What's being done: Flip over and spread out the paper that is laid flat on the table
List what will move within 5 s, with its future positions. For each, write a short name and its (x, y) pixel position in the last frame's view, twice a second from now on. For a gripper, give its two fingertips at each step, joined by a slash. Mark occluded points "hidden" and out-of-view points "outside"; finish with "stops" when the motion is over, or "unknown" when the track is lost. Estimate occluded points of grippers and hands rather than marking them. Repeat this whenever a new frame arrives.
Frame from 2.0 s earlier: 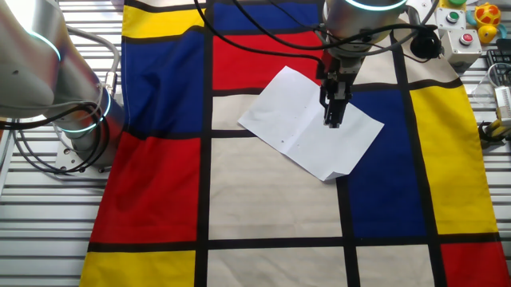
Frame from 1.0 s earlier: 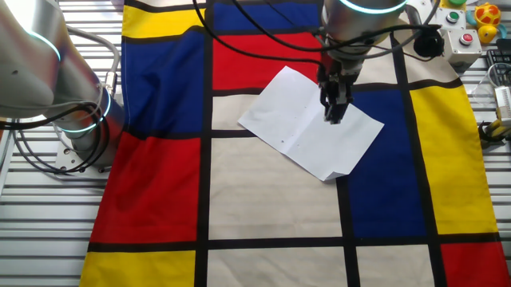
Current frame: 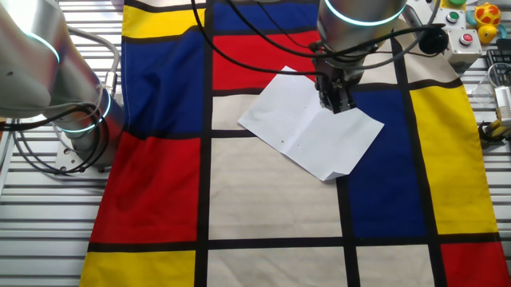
gripper: (325, 104)/(325, 105) (325, 104)/(325, 104) (324, 104)/(324, 104) (325, 104)/(325, 104) (325, 104)/(325, 104) (325, 104)/(325, 104) (325, 105)/(325, 105) (324, 105)/(324, 105) (325, 106)/(325, 106) (334, 138)/(337, 143) (334, 153)/(342, 166)

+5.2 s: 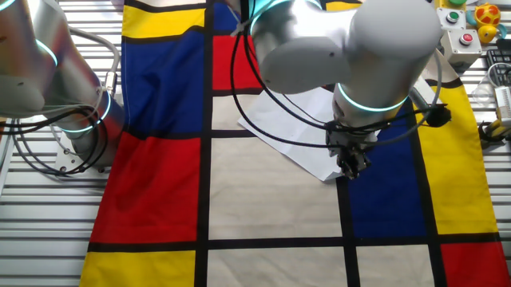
white sheet of paper: (310, 124) (310, 124) (310, 124) (310, 124) (310, 124) (310, 124) (310, 124) (310, 124) (307, 126) (302, 133) (295, 141)
gripper: (334, 158)/(342, 172) (331, 167)/(336, 176) (332, 170)/(336, 177) (331, 171)/(336, 178) (329, 167)/(338, 181) (329, 166)/(337, 181) (329, 169)/(338, 183) (330, 174)/(334, 181) (333, 182)/(333, 182) stops

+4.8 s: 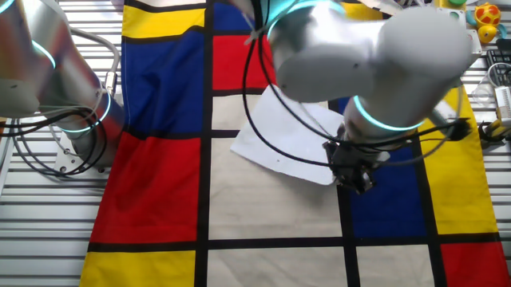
white sheet of paper: (299, 137) (289, 146) (281, 157) (273, 168) (271, 174) (277, 173) (282, 167) (287, 160) (291, 154) (290, 156) (286, 161)
gripper: (337, 182)/(337, 182) (337, 183)/(337, 183) (337, 185)/(337, 185) (338, 185)/(338, 185) (343, 174)/(343, 174) (349, 147)/(349, 147) (350, 131)/(350, 131) (347, 126)/(347, 126) stops

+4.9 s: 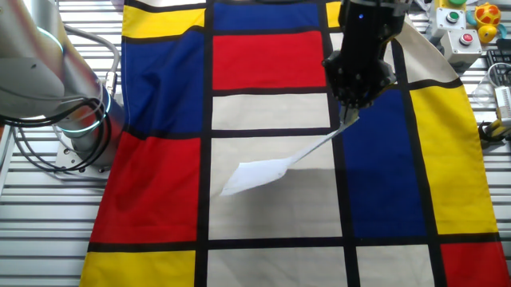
white sheet of paper: (284, 163) (291, 155) (300, 159) (312, 174) (314, 164) (307, 152) (311, 148) (313, 142) (310, 141) (306, 140) (304, 140)
gripper: (348, 122)/(348, 122) (349, 121)/(349, 121) (354, 128)/(354, 128) (368, 117)/(368, 117) (362, 111)/(362, 111) (352, 104)/(352, 104) (352, 96)/(352, 96) (350, 87)/(350, 87) (342, 86)/(342, 86) (334, 87)/(334, 87) (330, 86)/(330, 86)

